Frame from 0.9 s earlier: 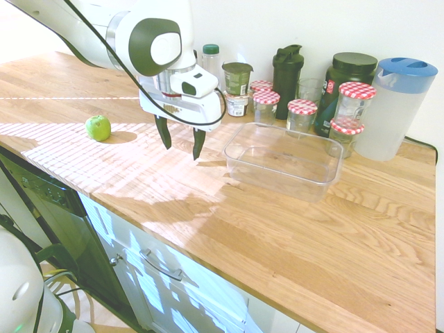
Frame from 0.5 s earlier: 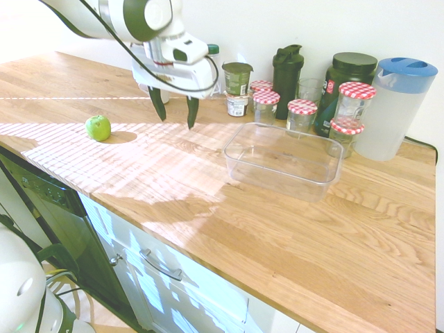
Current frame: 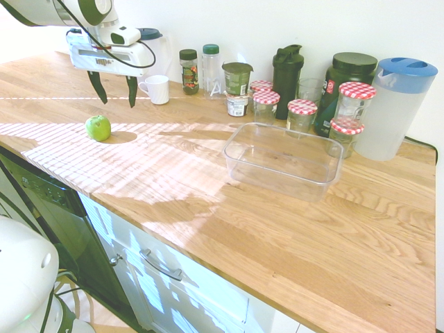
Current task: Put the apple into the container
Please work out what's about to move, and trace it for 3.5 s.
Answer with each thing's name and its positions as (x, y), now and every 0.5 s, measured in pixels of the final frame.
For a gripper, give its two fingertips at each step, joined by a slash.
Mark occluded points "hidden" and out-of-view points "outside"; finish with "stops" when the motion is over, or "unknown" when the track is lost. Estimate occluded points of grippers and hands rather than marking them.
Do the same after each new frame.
green apple: (98, 128) (98, 128) (98, 128) (98, 128) (101, 125) (125, 98) (216, 92) (261, 144)
gripper: (135, 103)/(110, 99) (107, 112)/(80, 110) (110, 117)/(84, 118) (117, 123)/(91, 124) (113, 126)/(92, 127) (137, 94)/(117, 93) (229, 89)/(207, 85) (274, 148)/(251, 139)

